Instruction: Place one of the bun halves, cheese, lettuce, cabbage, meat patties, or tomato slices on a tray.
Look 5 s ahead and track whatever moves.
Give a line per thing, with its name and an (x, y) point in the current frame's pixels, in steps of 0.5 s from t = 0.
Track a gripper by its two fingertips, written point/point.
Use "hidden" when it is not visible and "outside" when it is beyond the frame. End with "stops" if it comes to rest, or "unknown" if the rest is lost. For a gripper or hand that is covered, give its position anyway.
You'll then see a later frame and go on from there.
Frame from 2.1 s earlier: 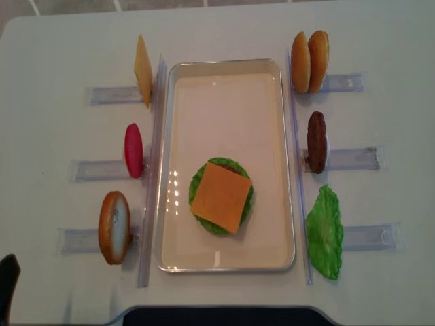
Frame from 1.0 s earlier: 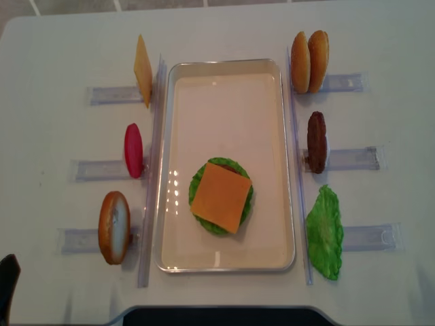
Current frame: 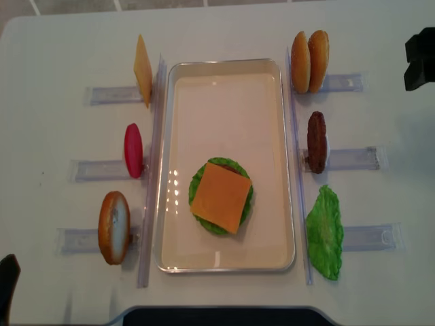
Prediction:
sesame top bun: (301, 62) (301, 62) (301, 62) (301, 62) (301, 62) (301, 62) (301, 62) (301, 62) (301, 62) (298, 57) (295, 52)
right gripper: (406, 88)/(434, 92) (388, 46)/(427, 47) (375, 33)/(414, 39) (320, 32)/(356, 37) (288, 36)/(323, 39) (281, 44)/(313, 43) (282, 53)/(312, 51) (283, 61)/(313, 58) (284, 68)/(313, 64) (285, 62)/(310, 59) (287, 54)/(306, 51)

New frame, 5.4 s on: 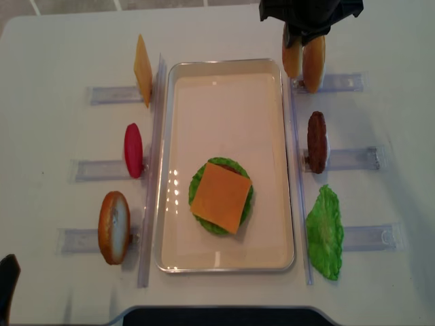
sesame top bun: (292, 48) (272, 59) (251, 124) (226, 186) (205, 198) (211, 193) (215, 190) (214, 190) (215, 190) (220, 188) (223, 189)
right gripper: (287, 48)/(303, 45) (268, 56)/(288, 56) (250, 122)/(269, 127) (227, 191)/(244, 195) (207, 203)/(224, 205) (213, 197)/(228, 199) (217, 192)/(232, 195) (216, 193)/(231, 195) (217, 191)/(234, 195) (227, 185)/(248, 194) (248, 173)/(269, 185)

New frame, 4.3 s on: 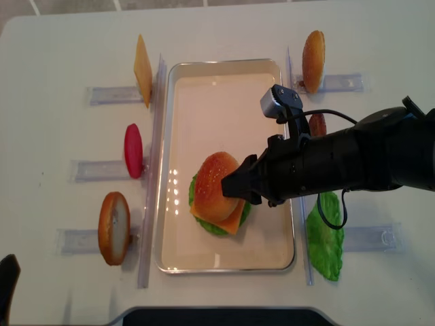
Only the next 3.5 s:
right gripper: (222, 187)/(242, 194) (234, 183)/(255, 193) (267, 160)/(287, 173) (374, 144)/(388, 157) outside outside outside outside

